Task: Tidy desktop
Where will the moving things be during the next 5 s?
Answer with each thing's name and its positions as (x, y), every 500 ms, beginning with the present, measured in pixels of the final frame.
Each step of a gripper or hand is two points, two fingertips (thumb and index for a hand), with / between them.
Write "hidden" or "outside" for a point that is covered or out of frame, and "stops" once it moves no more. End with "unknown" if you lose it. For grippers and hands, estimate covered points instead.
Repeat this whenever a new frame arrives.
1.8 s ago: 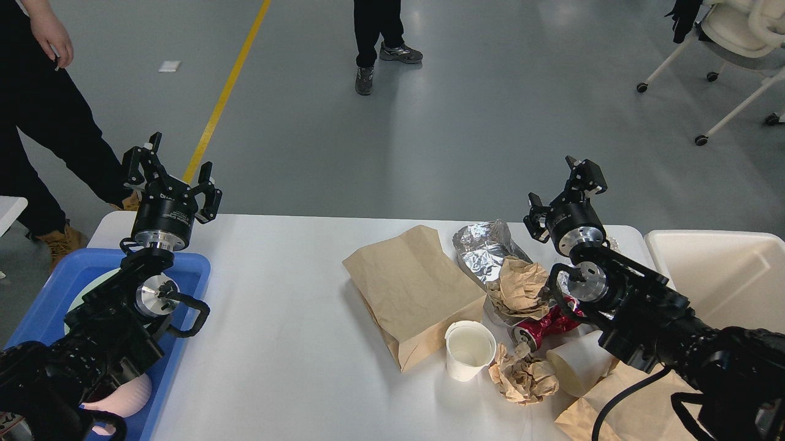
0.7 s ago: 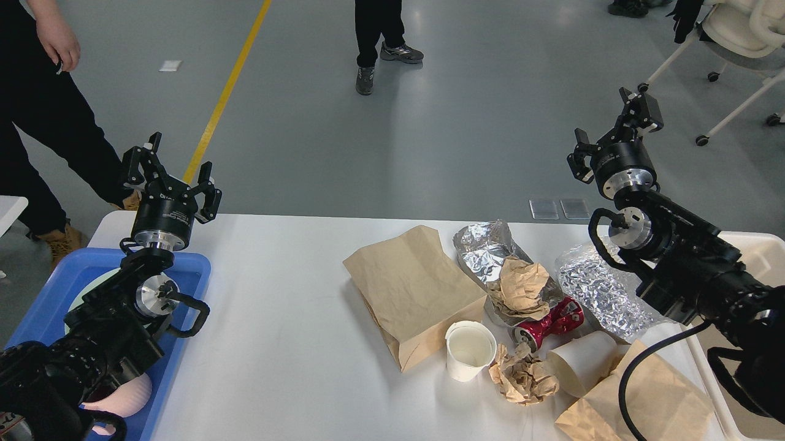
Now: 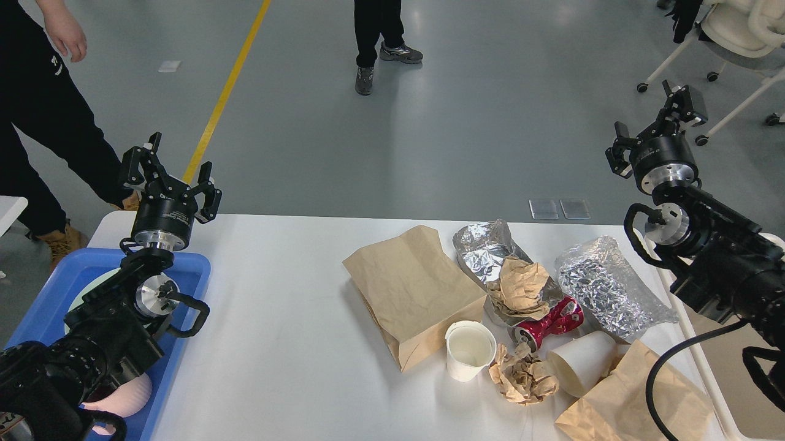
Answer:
white paper cup: (470, 350) (470, 350) (470, 350) (470, 350) (470, 350) (470, 350) (470, 350) (470, 350) (471, 353) (480, 327) (504, 218)
crumpled brown paper: (524, 376) (524, 376) (524, 376) (524, 376) (524, 376) (524, 376) (524, 376) (524, 376) (524, 376) (520, 368) (524, 275)
robot's right gripper: (659, 78)/(616, 117) (633, 97)/(630, 142) (608, 197)/(651, 222) (552, 211)/(604, 225) (508, 181)/(573, 184) (475, 282)/(534, 279) (475, 334)/(527, 330) (476, 344)/(525, 342) (498, 358)/(498, 358) (500, 330)/(500, 330) (525, 228)/(525, 228)

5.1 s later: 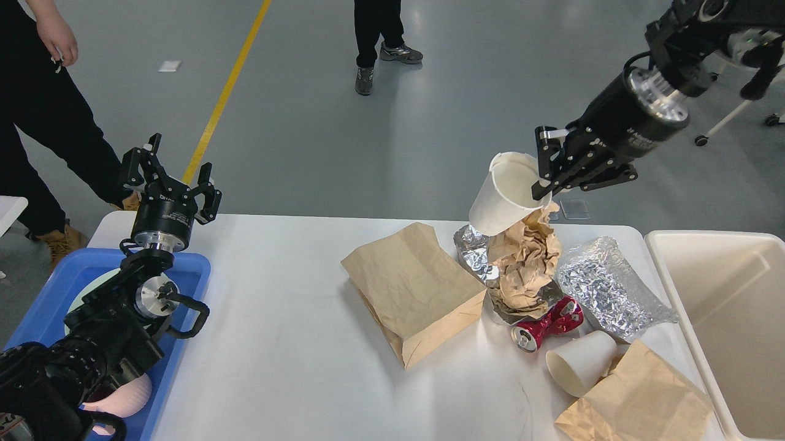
white paper cup: (509, 194) (538, 133) (568, 153) (618, 201) (626, 229) (673, 248) (758, 284) (715, 378) (724, 391) stops
crumpled brown paper: (525, 254) (547, 198) (574, 215) (619, 262) (633, 281) (680, 294) (758, 333) hidden (751, 424) stops
bystander's hand: (58, 59)/(67, 66) (53, 55)/(64, 64) (20, 9)/(30, 10) (15, 3)/(23, 8) stops
robot's right gripper: (534, 201)/(534, 201) (565, 139)/(565, 139) (636, 169)/(636, 169) (650, 211)/(650, 211) (651, 236)/(651, 236) (693, 253)/(693, 253) outside (773, 302)/outside (653, 187)/(710, 200) (572, 176)/(638, 178) (529, 206)/(596, 204)

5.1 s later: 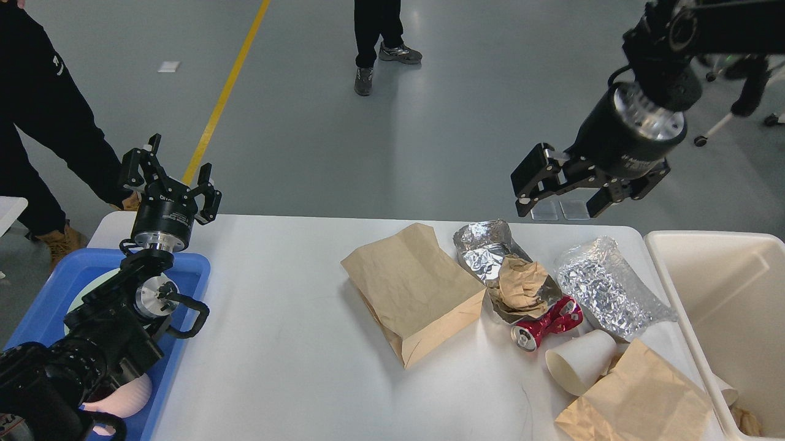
brown paper bag: (415, 290) (415, 290) (415, 290) (415, 293) (426, 278) (468, 204) (535, 120) (729, 192) (769, 331) (738, 381) (721, 382)
robot's right gripper: (519, 213)/(584, 213) (463, 275)/(509, 298) (435, 296)/(474, 323) (442, 325)/(442, 325) (460, 301)/(460, 301) (495, 195)/(495, 195) (571, 118)/(571, 118) (749, 193)/(749, 193) outside (757, 271)/outside (632, 175)/(688, 195)

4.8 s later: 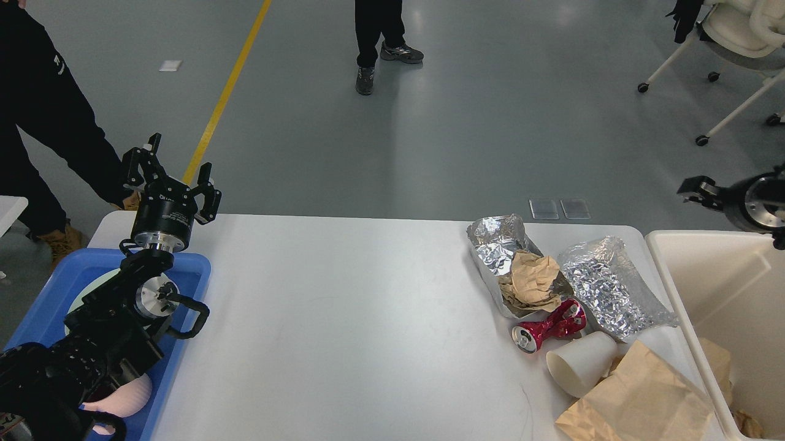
brown paper bag: (637, 404) (637, 404) (637, 404) (637, 404) (646, 407) (657, 411) (723, 370) (744, 265) (756, 214) (767, 262) (747, 368)
robot's right gripper: (681, 194)/(736, 217) (573, 173)/(636, 189) (580, 221)/(643, 242) (611, 316)/(668, 339) (602, 374)/(653, 392) (646, 391)/(646, 391) (724, 342)/(724, 342) (745, 178)/(745, 178) (761, 145)/(761, 145) outside outside

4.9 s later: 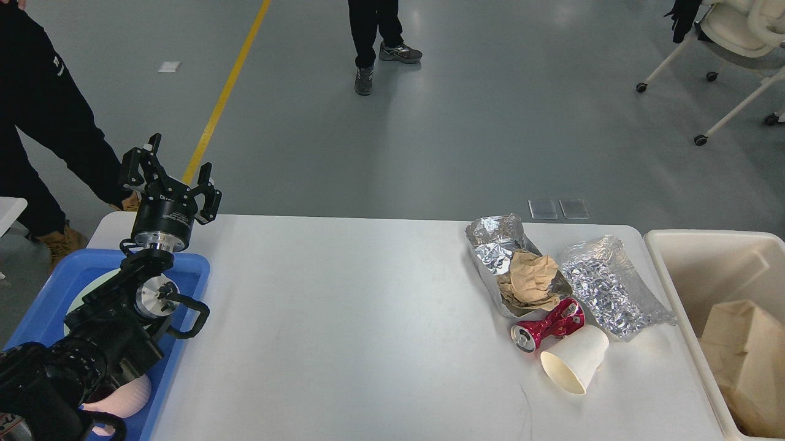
brown paper bag: (747, 366) (745, 376) (743, 385) stops
white paper cup: (575, 360) (575, 360) (575, 360) (575, 360) (575, 360) (575, 360) (575, 360) (582, 356) (604, 321) (625, 269) (667, 206)
bystander's hand: (15, 2)/(23, 7) (15, 2)/(23, 7) (15, 2)/(23, 7) (15, 2)/(23, 7) (15, 2)/(23, 7) (15, 2)/(23, 7) (15, 2)/(23, 7) (16, 4)/(24, 9) (20, 9)/(29, 16) (24, 15)/(34, 22) (25, 15)/(34, 22)
robot's right gripper: outside (700, 210)/(752, 234) (559, 164)/(615, 174) (528, 129)/(594, 131) (557, 243)/(616, 251) (574, 315)/(625, 334) (562, 333)/(607, 357) (563, 351)/(596, 368) (579, 373)/(579, 373) (600, 242)/(600, 242) (607, 127)/(607, 127)

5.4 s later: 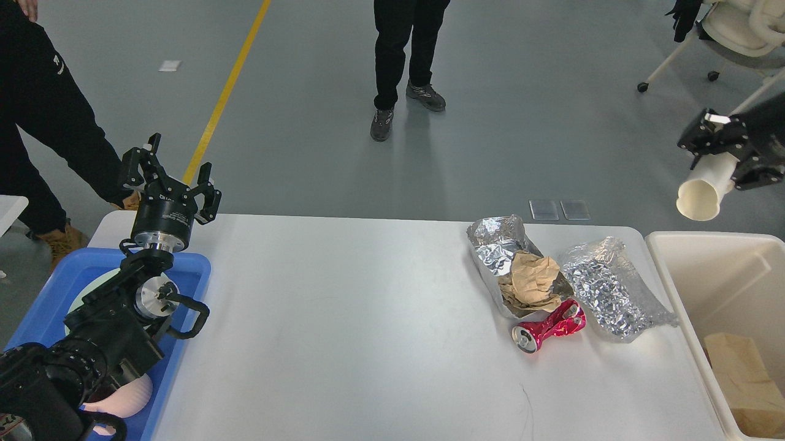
white paper cup: (706, 187) hidden (775, 301) (748, 317) (711, 339) hidden hidden hidden hidden hidden hidden
robot's right gripper: (681, 165)/(681, 165) outside (777, 264)/outside (773, 269)/outside (758, 269)/outside (710, 212)/(763, 237) (580, 183)/(636, 195) (544, 184)/(611, 188) (566, 210)/(628, 220) (642, 288)/(693, 315) (642, 310)/(683, 346)

